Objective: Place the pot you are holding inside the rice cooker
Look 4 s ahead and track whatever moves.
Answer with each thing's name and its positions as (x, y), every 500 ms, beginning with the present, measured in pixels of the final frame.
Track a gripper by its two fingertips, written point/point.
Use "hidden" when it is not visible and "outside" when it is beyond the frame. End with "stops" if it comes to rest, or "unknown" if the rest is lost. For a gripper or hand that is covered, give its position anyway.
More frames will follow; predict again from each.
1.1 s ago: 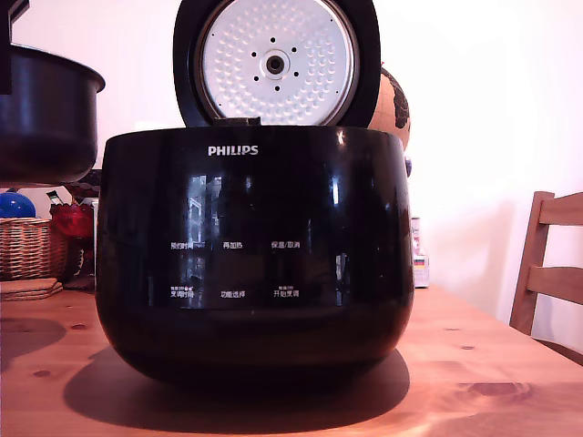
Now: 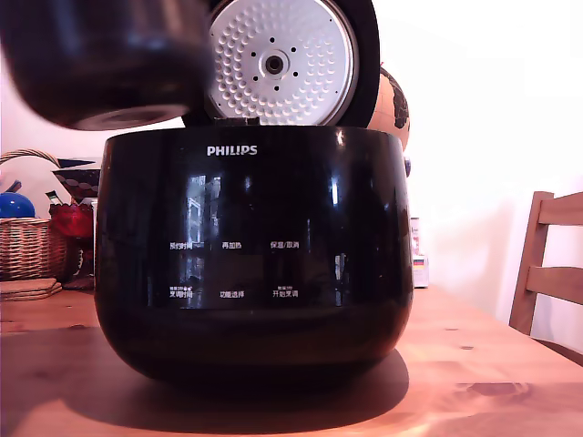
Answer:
dark metal inner pot: (105, 50) (178, 54) (237, 87) (255, 128) (257, 143) (259, 158) (258, 172) (257, 193) (257, 193)
black robot gripper: outside outside (227, 69)/(230, 59) (258, 112)/(261, 102) (256, 123)/(260, 114) (255, 131)/(260, 124) (254, 118)/(262, 110) (240, 71)/(249, 67) (143, 58)/(151, 55)

